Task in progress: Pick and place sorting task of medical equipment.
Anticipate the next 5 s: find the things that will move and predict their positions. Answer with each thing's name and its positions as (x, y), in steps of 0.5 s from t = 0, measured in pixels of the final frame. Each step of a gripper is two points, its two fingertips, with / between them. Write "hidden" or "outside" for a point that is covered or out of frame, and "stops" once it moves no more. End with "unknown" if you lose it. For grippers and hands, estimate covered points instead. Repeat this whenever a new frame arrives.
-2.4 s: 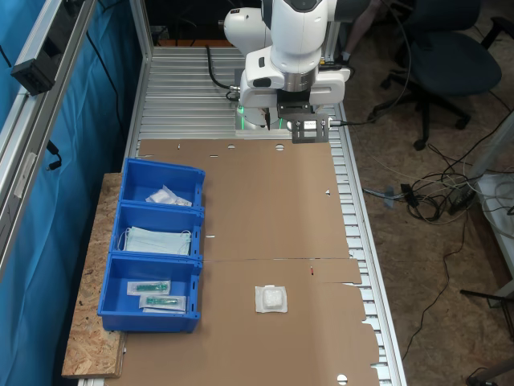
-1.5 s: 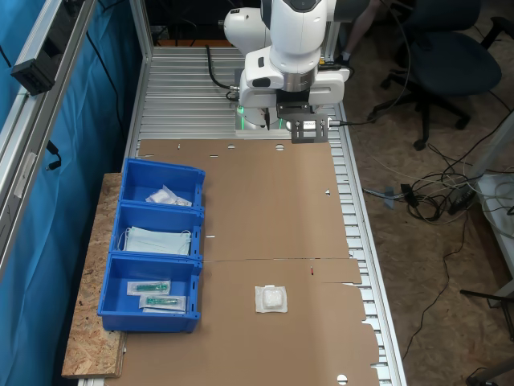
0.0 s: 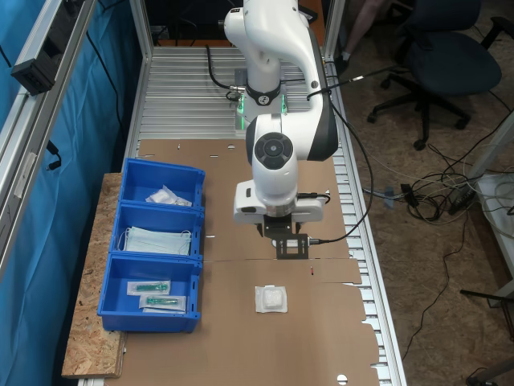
robot gripper: (263, 237)/(297, 236) (279, 257)/(314, 253) (279, 275)/(312, 272) (267, 284)/(300, 283) (258, 293)/(291, 294) (256, 298)/(289, 299) (256, 300)/(289, 300) (256, 301)/(289, 301) (256, 301)/(288, 302) (259, 302)/(285, 302) (266, 302)/(278, 302)

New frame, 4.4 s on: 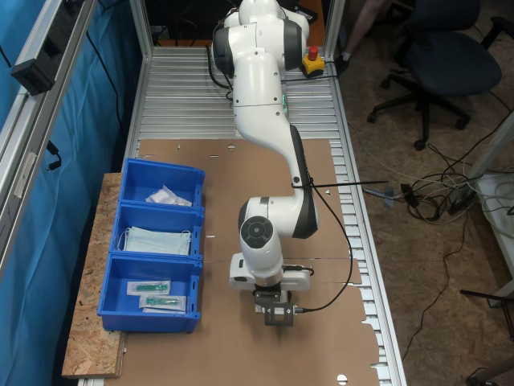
white square gauze packet: (271, 299) (271, 299) (271, 298) (264, 281) (241, 246) (213, 219) (184, 191) (164, 174) (158, 173) (155, 174) (165, 186)
robot gripper: (258, 302)/(287, 302) (264, 302)/(280, 302) (268, 300)/(275, 301) (260, 283)/(268, 283) (238, 247)/(245, 249) (210, 219)/(216, 221) (181, 190)/(187, 194) (161, 172)/(167, 177) (156, 170)/(161, 176) (150, 168)/(157, 175) (147, 163)/(162, 178)

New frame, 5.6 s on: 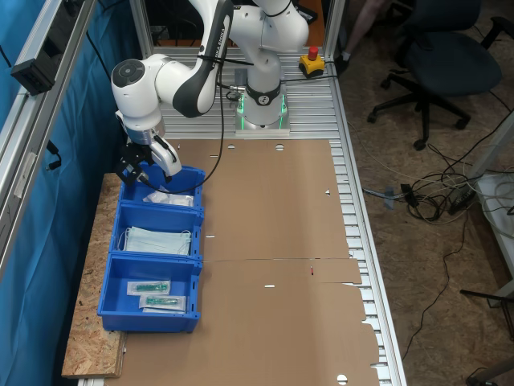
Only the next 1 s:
robot gripper: (143, 158)/(168, 182) (153, 163)/(181, 186) (206, 183)/(239, 197)

